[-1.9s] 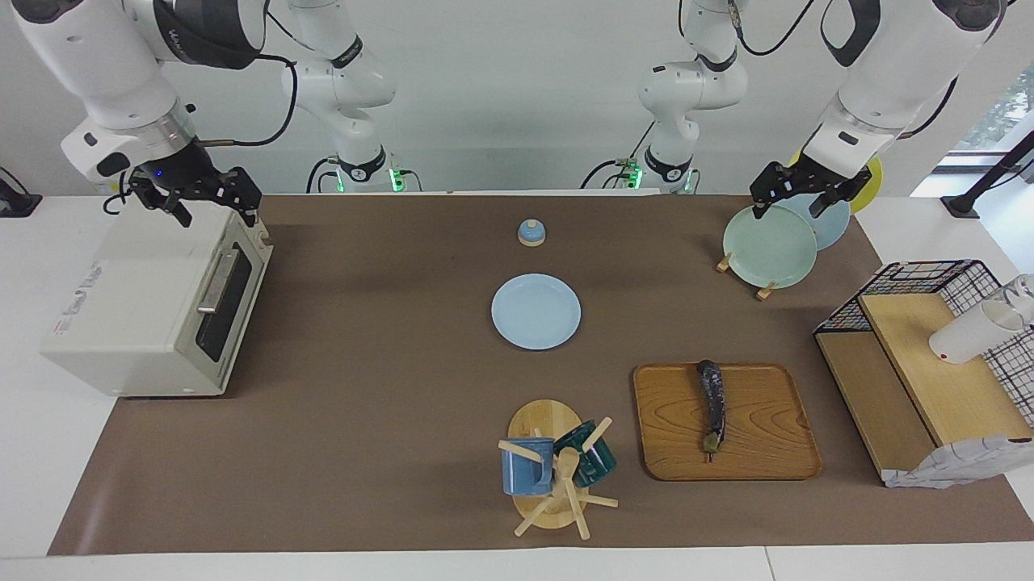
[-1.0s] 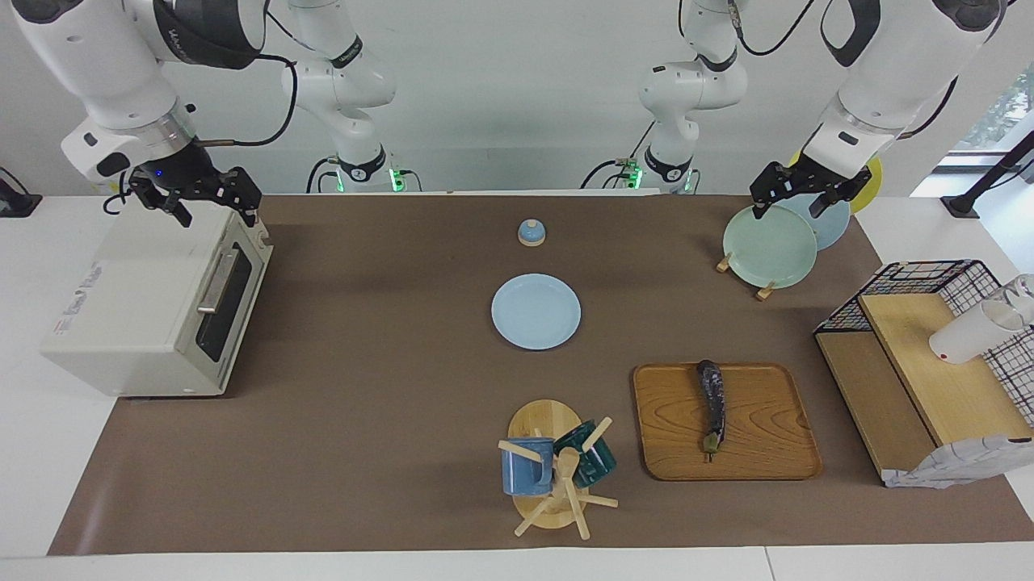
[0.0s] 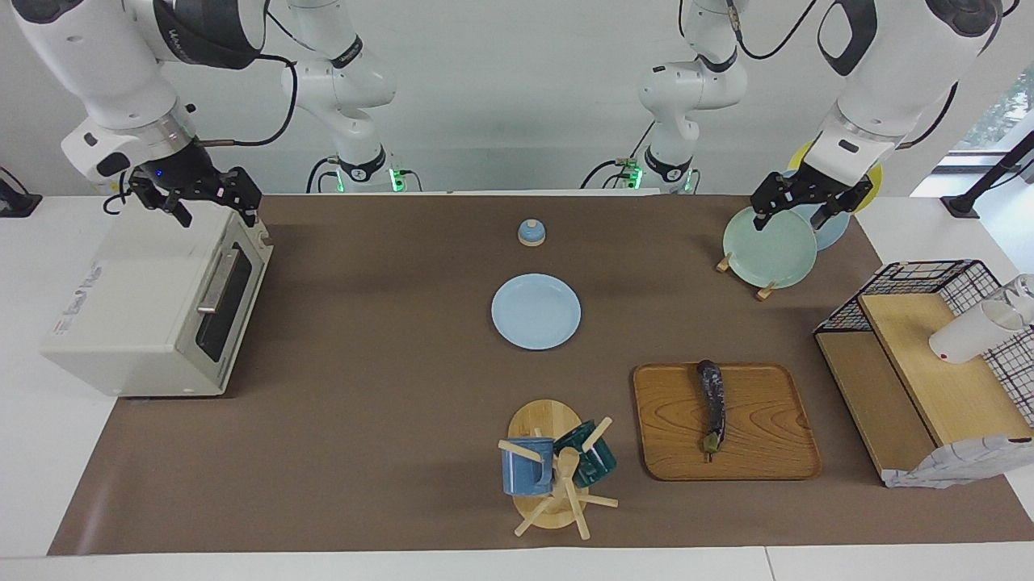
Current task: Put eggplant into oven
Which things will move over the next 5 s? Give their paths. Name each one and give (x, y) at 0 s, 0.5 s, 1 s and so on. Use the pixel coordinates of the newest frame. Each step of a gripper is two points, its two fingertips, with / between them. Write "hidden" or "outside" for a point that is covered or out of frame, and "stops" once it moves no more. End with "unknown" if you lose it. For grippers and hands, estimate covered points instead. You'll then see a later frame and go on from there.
dark purple eggplant: (713, 407) (713, 407) (713, 407) (713, 407) (713, 407) (713, 407) (713, 407) (712, 406) (705, 396) (688, 341) (610, 298)
oven door with glass window: (228, 307) (228, 307) (228, 307) (228, 307) (228, 307) (228, 307) (229, 307) (242, 312) (266, 320) (275, 325) (279, 328)
robot's left gripper: (763, 226)/(816, 224) (751, 268)/(802, 267) (730, 327)/(778, 327) (702, 369)/(747, 370) (695, 388)/(740, 391) (691, 388)/(735, 391) (692, 388)/(733, 391) (697, 392)/(715, 393) (703, 372)/(722, 374) (678, 304)/(698, 306) (575, 273)/(594, 274)
robot's right gripper: (189, 222)/(248, 223) (189, 222)/(248, 223) (189, 222)/(248, 223) (205, 239)/(246, 239) (225, 266)/(226, 266) (219, 273)/(220, 273) (225, 276)/(226, 276) (277, 290)/(277, 290) (320, 326)/(321, 326) (340, 334)/(340, 334) (376, 322)/(398, 324)

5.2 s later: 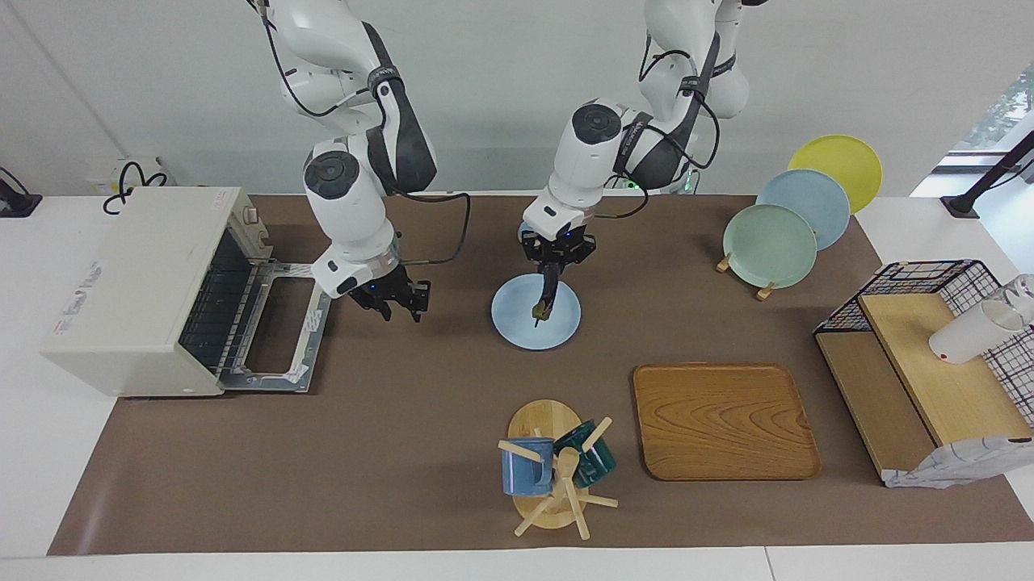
dark purple eggplant: (548, 282) (540, 292) (529, 305) (527, 308) (527, 308) (527, 308) (527, 308) (527, 308) (526, 309) (522, 310) (488, 313)
light blue plate: (536, 311) (536, 311) (536, 311) (536, 311) (536, 311) (536, 311) (536, 311) (536, 311) (536, 312) (532, 313) (500, 314)
robot's left gripper: (541, 271)/(558, 272) (525, 285)/(542, 286) (523, 283)/(562, 286) (605, 284)/(651, 288) (704, 284)/(752, 289) (739, 252)/(790, 256) (766, 221)/(820, 222) (770, 212)/(824, 211) (775, 223)/(830, 223) stops
robot's right gripper: (388, 318)/(415, 319) (393, 318)/(419, 319) (392, 316)/(420, 317) (437, 302)/(469, 299) (524, 287)/(557, 284) (583, 310)/(607, 308) (578, 318)/(601, 315) (574, 316)/(595, 314) (567, 316)/(587, 315) (572, 313)/(573, 313) (547, 310)/(548, 310)

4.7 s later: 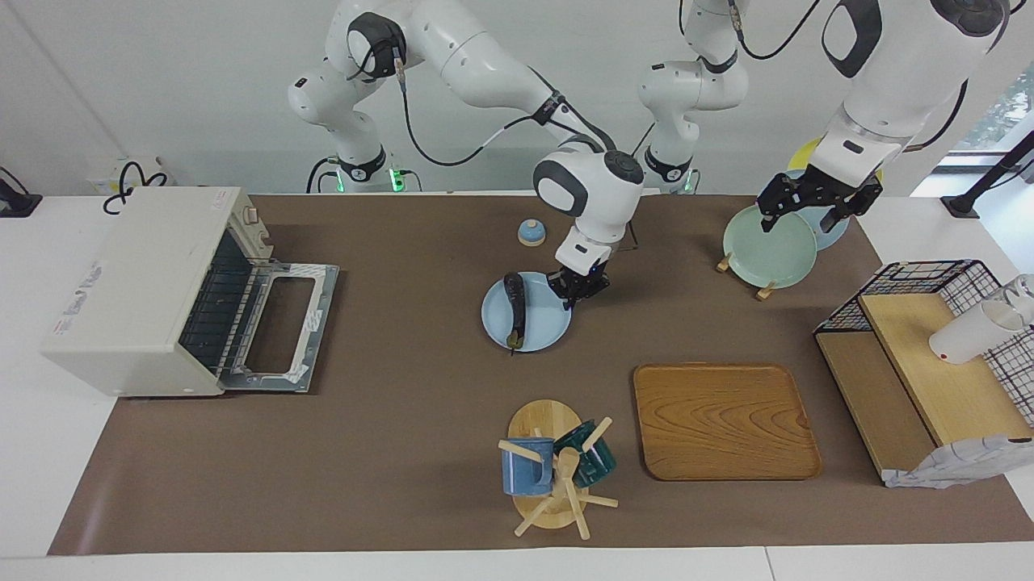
dark purple eggplant: (515, 310) (463, 315) (360, 315) (272, 301) (216, 310) stops
light blue plate: (527, 311) (476, 316) (371, 316) (285, 301) (229, 313) stops
robot's right gripper: (566, 310)/(568, 310) (521, 313)/(522, 313) (418, 313)/(420, 313) (332, 294)/(334, 293) (277, 301)/(279, 301) (267, 299)/(270, 299) (256, 297)/(276, 296) (319, 295)/(321, 295) (340, 322)/(341, 322) (340, 324)/(340, 324) (331, 323)/(331, 323)

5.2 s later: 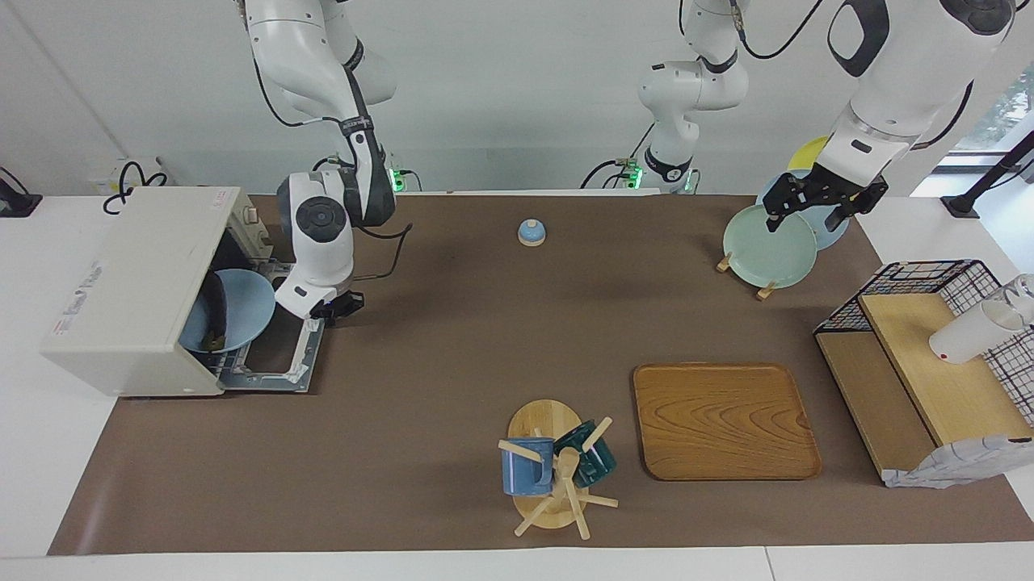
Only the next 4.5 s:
light blue plate: (225, 311) (216, 309) (199, 305) (187, 305) stops
oven door with glass window: (279, 328) (270, 323) (249, 313) (229, 307) stops
robot's right gripper: (329, 323)/(330, 323) (326, 319)/(327, 319) (273, 293)/(273, 293) (221, 281)/(222, 281) (211, 268)/(221, 267) (198, 245)/(252, 237) (205, 240)/(263, 232) (203, 234)/(262, 229) stops

